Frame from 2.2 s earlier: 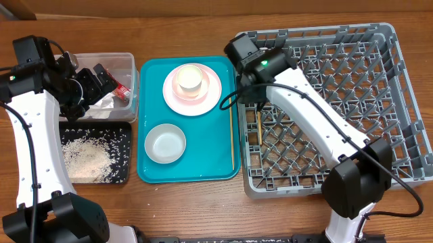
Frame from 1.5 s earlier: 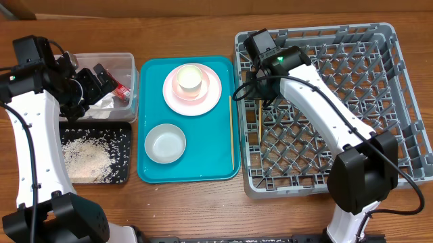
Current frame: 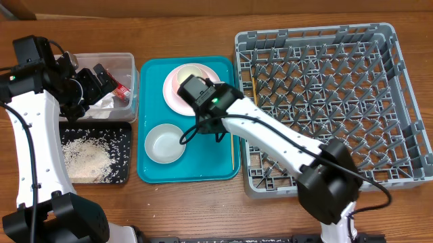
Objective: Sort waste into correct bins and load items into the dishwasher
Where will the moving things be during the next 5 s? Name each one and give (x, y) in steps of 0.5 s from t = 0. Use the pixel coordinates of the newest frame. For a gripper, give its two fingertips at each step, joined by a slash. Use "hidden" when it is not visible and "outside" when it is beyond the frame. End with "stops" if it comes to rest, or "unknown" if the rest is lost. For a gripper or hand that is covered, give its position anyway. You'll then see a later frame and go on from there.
wooden chopstick: (231, 133) (231, 133) (231, 133) (231, 133) (228, 133) (224, 131) (225, 124) (225, 117) (229, 111) (237, 105) (244, 100)
robot's right gripper: (211, 124)/(223, 123) (214, 125)/(231, 124) (215, 129)/(233, 129) (214, 132)/(233, 131) (211, 133)/(232, 133) (213, 134)/(223, 134) (218, 134)/(218, 134) (221, 123)/(221, 123) (235, 105)/(235, 105) (259, 98)/(259, 98) (256, 97)/(259, 97)

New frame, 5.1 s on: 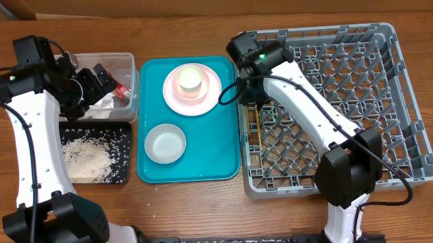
robot's right gripper: (255, 99)/(259, 99) (241, 103)/(255, 102) (224, 80)/(232, 80) (200, 18)/(210, 17) (195, 39)/(205, 35) (191, 60)/(199, 56) (179, 79)/(187, 75) (179, 84)/(187, 79) (179, 86)/(186, 81) (185, 88)/(187, 86) (186, 85)/(187, 85)

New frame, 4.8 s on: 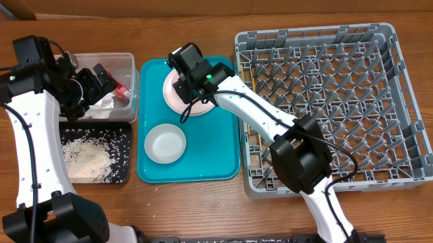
white cup: hidden hidden (246, 14) (264, 26) (260, 43) (255, 59) (265, 52) (274, 63) stops
robot's right gripper: (186, 86)/(187, 86) (182, 67)/(182, 67) (251, 11)/(251, 11) (264, 32)/(264, 32) (261, 47)/(261, 47) (262, 54)/(262, 54) (274, 62)/(275, 63) (287, 71)/(291, 74) (292, 50)/(299, 52) (189, 101)/(197, 97) (155, 154)/(161, 147)

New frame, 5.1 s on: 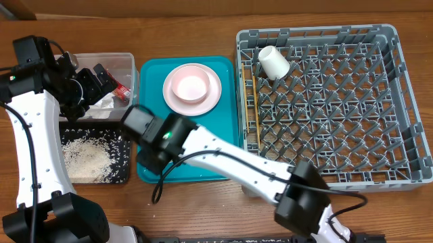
grey bowl: hidden (165, 144) (166, 145) hidden (228, 86) (259, 72) (272, 77) (270, 84) (271, 83) (272, 82) (275, 86)
robot's right gripper: (152, 160)/(158, 153) (160, 169)/(165, 161) (167, 169)/(170, 165) (174, 163)/(174, 163) (191, 112)/(192, 112) (262, 65)/(262, 65) (278, 74)/(278, 74) (277, 82)/(277, 82) stops

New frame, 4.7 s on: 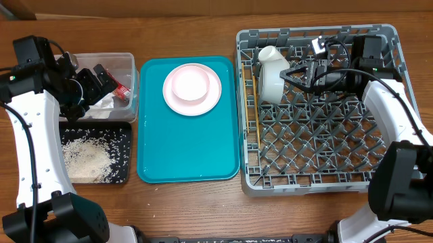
grey bowl: (273, 82) (277, 89) (284, 97) hidden hidden (287, 107) (287, 107) (287, 107) (287, 107) hidden (287, 107)
pink bowl: (190, 84) (190, 84) (190, 84) (190, 84) (190, 84) (190, 84) (190, 84) (190, 84) (191, 83) (216, 93) (262, 111)
robot's right gripper: (279, 76)/(279, 76) (279, 85)/(279, 86) (311, 79)/(312, 84) (316, 71)/(322, 77) (209, 80)/(225, 74) (184, 98)/(199, 85) (176, 97)/(188, 85) (185, 100)/(188, 97) (187, 99)/(187, 99) (208, 89)/(208, 89) (249, 107)/(249, 107)

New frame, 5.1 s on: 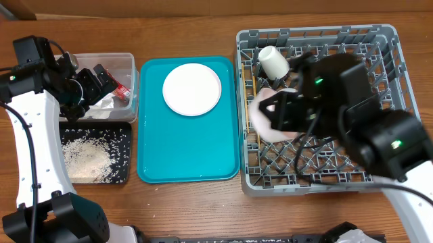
pink bowl: (272, 115) (276, 129) (281, 142) (286, 142) stops
pink plate: (192, 89) (192, 89) (192, 89) (192, 89) (192, 89) (192, 89) (192, 89) (191, 98) (187, 114) (185, 121) (184, 122)
robot's right gripper: (262, 105)/(262, 105) (306, 103)/(306, 103) (286, 132)/(286, 132) (293, 133)/(293, 133) (317, 131)/(323, 139) (320, 75)/(334, 80) (196, 83)/(213, 77) (189, 115)/(193, 113) (179, 144)/(183, 143) (188, 108)/(199, 102) (206, 113)/(218, 107)

